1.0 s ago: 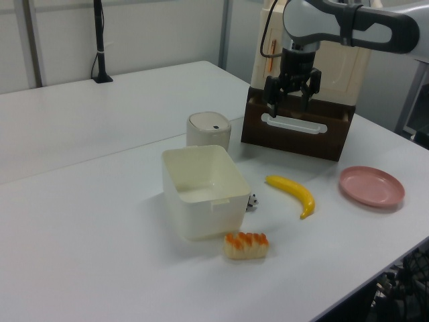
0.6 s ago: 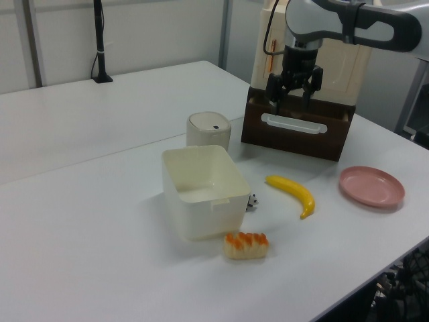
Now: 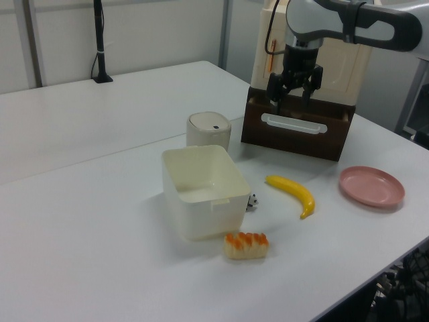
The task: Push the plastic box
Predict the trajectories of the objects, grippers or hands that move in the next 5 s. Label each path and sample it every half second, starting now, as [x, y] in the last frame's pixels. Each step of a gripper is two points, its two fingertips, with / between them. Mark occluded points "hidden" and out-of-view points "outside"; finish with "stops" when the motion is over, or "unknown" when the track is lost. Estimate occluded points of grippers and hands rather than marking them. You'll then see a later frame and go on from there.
white plastic box: [204, 192] [204, 192] [204, 192] [204, 192] [204, 192] [204, 192] [204, 192] [197, 192] [182, 192] [170, 193] [166, 193]
gripper: [304, 106]/[277, 113] [302, 105]/[287, 117] [290, 123]/[293, 139] [282, 143]/[293, 160] [273, 157]/[286, 174] [254, 163]/[262, 182] [243, 167]/[252, 186] [231, 166]/[238, 187] [217, 166]/[222, 187] [205, 170]/[211, 192] [201, 164]/[206, 186]

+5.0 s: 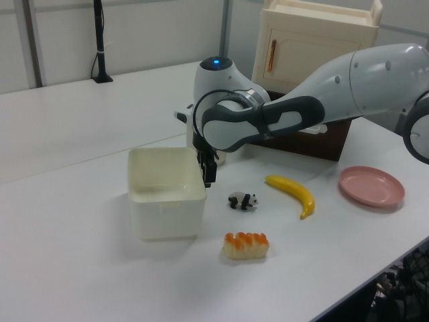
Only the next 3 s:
gripper: [201, 164]/[206, 186] [197, 159]/[202, 182] [236, 122]/[238, 144] [283, 118]/[279, 135] [301, 119]/[278, 129] [310, 116]/[283, 121] [310, 116]/[281, 120]

